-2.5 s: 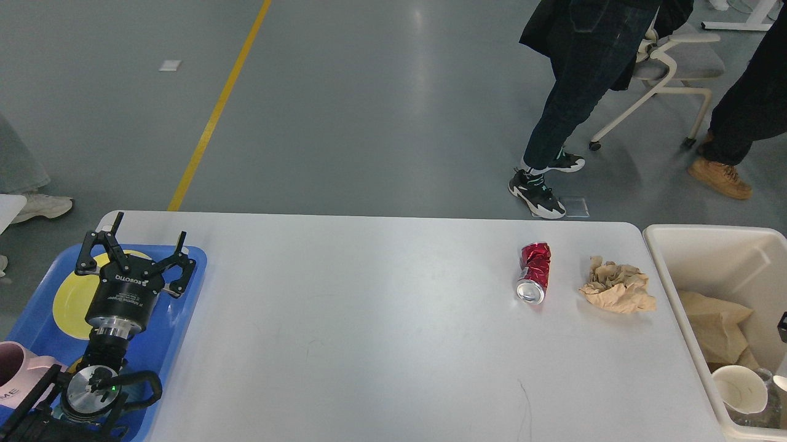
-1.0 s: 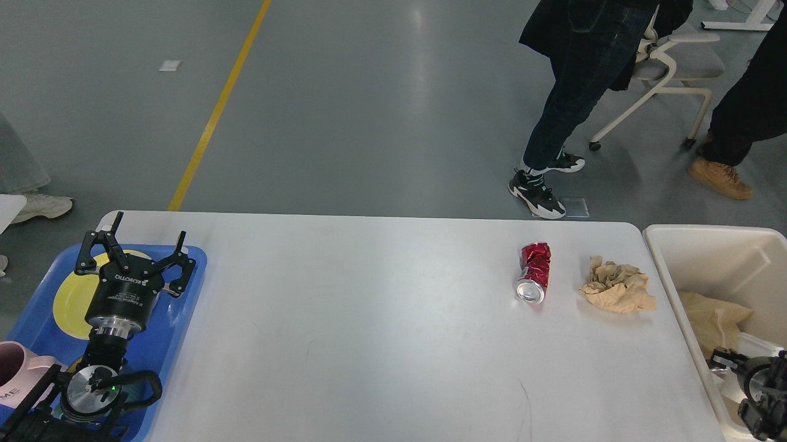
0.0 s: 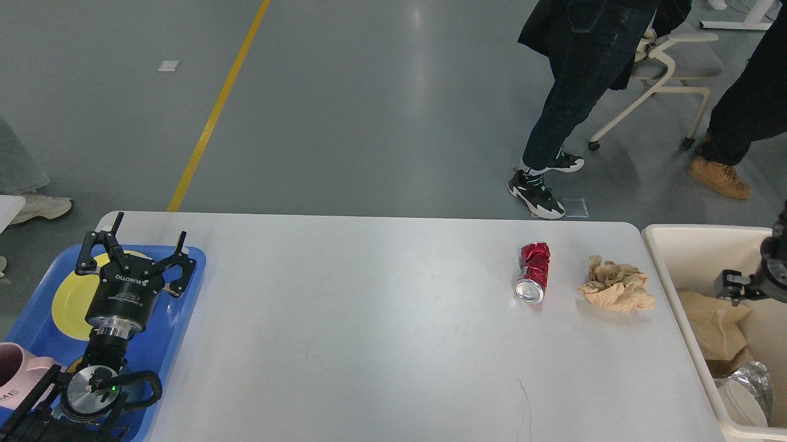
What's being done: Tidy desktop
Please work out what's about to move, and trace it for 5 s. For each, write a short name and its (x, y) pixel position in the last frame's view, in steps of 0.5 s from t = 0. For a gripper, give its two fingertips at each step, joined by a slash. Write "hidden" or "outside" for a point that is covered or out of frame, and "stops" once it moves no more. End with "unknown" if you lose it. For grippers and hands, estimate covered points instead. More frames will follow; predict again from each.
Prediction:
crumpled brown paper: (617, 287) (617, 287) (617, 287) (617, 287) (617, 287) (617, 287) (615, 287) (615, 287) (608, 288) (613, 290) (669, 288)
robot's right gripper: (746, 310)/outside (670, 278)/(750, 269) (654, 279)/(734, 273) (617, 244)/(677, 245) (604, 270)/(646, 298) (616, 272)/(639, 314) (618, 272)/(640, 312) (622, 281)/(634, 301) (620, 300)/(620, 300) (625, 298)/(625, 298) (698, 279)/(698, 279)

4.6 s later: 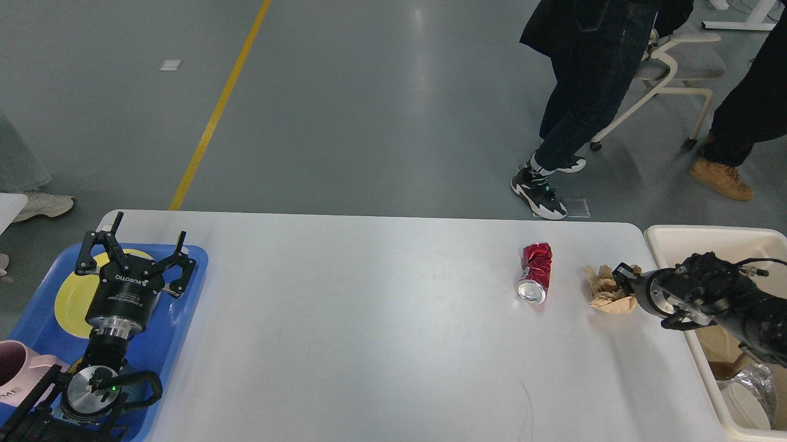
crumpled brown paper: (614, 290) (681, 297) (754, 344) (780, 357) (758, 383) (745, 381) (743, 376) hidden hidden hidden hidden
robot's right gripper: (635, 294)/(635, 294) (709, 284)/(709, 284) outside outside (779, 384)/(779, 384) (737, 369)/outside (741, 364)/outside (753, 337)/outside (722, 261)/outside (673, 279)/(755, 262) (648, 232)/(725, 223)

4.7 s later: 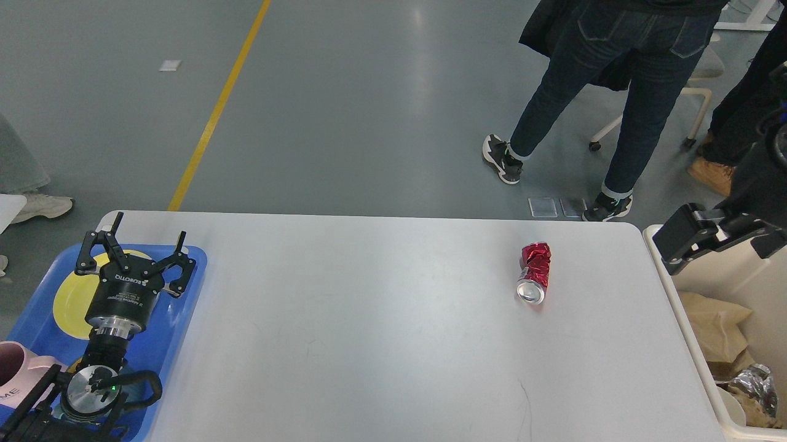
crushed red can: (532, 273) (532, 273) (532, 273) (532, 273) (532, 273) (531, 272) (529, 272) (532, 275) (567, 269) (602, 313) (584, 397)
robot's right gripper: (674, 272)/(757, 255) (580, 221)/(644, 219) (509, 248)/(554, 248) (529, 263)/(572, 266) (516, 266)/(557, 273) (524, 270)/(541, 273) (531, 275)/(534, 276) (534, 281)/(534, 281) (543, 274)/(543, 274) (655, 264)/(655, 264) (720, 278)/(720, 278)

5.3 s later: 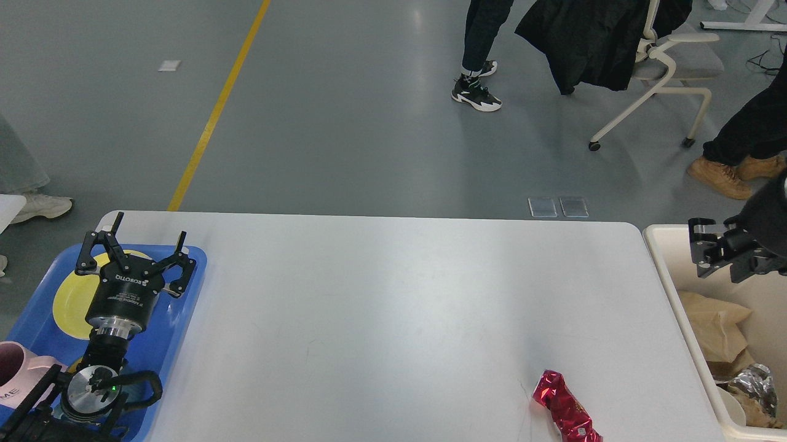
crushed red can: (567, 410) (575, 405) (577, 402) (578, 401) (578, 401) (578, 401) (577, 401) (576, 396) (622, 370) (709, 326) (778, 318)
robot's right gripper: (707, 273)/(730, 276) (702, 276)/outside (707, 245)/outside (642, 325)/(713, 314) (572, 388)/(624, 373) (560, 413)/(608, 399) (576, 409)/(576, 409) (573, 406)/(573, 406) (614, 383)/(614, 383) (687, 323)/(687, 323) (782, 321)/(782, 321)

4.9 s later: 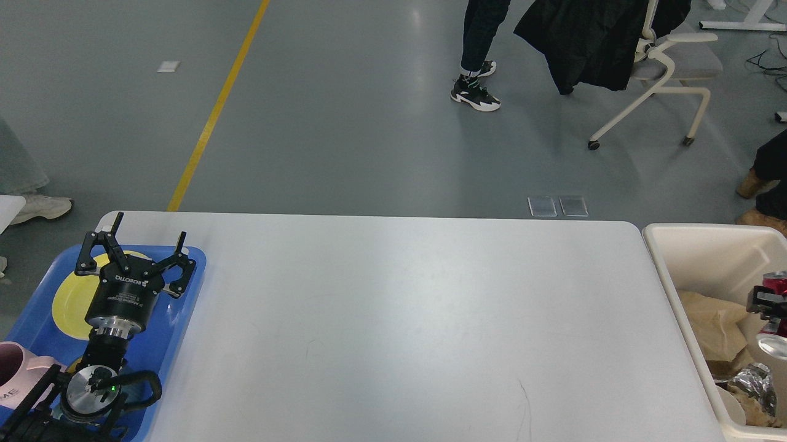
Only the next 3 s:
crushed red can: (777, 317) (782, 331) (769, 371) (740, 371) hidden hidden hidden
robot's right gripper: (782, 314)/(782, 314) (780, 347)/(780, 347) (741, 376)/outside (736, 363)/outside (765, 289)/outside (715, 178)/(682, 220) (654, 211)/(615, 245)

